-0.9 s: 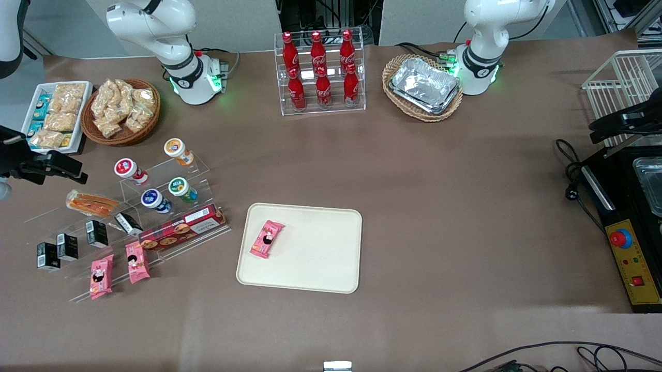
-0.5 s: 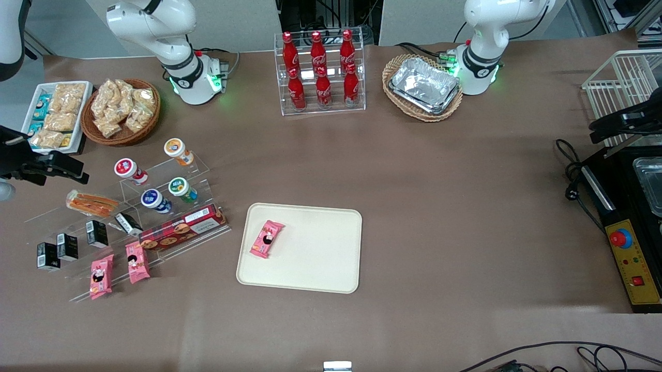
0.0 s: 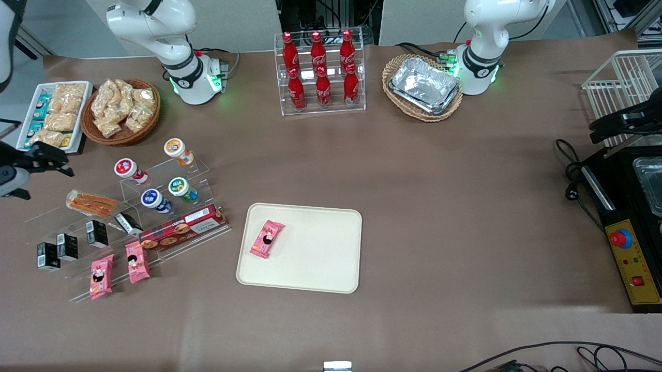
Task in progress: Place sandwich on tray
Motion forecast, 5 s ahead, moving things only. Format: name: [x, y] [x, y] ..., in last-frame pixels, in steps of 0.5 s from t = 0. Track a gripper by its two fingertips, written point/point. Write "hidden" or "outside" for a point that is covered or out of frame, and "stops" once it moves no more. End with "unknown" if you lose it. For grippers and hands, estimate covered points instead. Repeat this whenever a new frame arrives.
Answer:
wrapped sandwich: [92, 204] [92, 204] [92, 204] [92, 204] [92, 204] [92, 204] [92, 204] [92, 206] [91, 209] [83, 214] [96, 223]
black robot gripper: [72, 175]/[67, 165] [57, 170]/[48, 160] [72, 176]/[48, 203] [84, 180]/[59, 212] [83, 181]/[59, 212] [75, 181]/[49, 212] [77, 186]/[51, 216] [93, 196]/[69, 226] [97, 200]/[75, 227] [85, 206]/[71, 225] [97, 215]/[86, 233]

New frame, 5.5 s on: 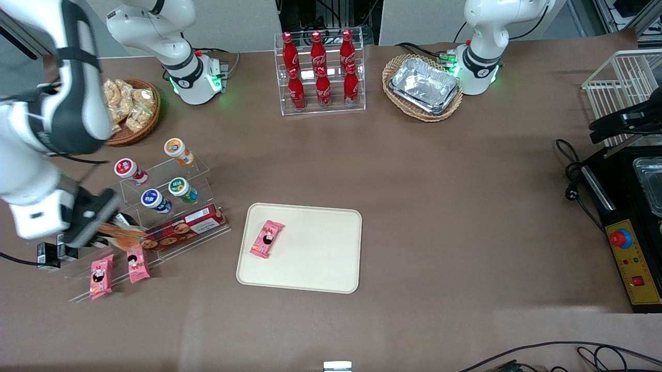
wrapped sandwich: [119, 234] [208, 248] [270, 247] [283, 252] [289, 258] [297, 261] [303, 264] stops
black robot gripper: [120, 225]/[108, 244] [212, 240]/[203, 258] [275, 240]/[269, 255] [289, 246]/[284, 261] [295, 253]/[291, 267] [302, 257]/[299, 272] [302, 254]/[297, 270] [286, 241]/[278, 256] [270, 227]/[259, 242] [216, 193]/[207, 199] [139, 148]/[133, 137]

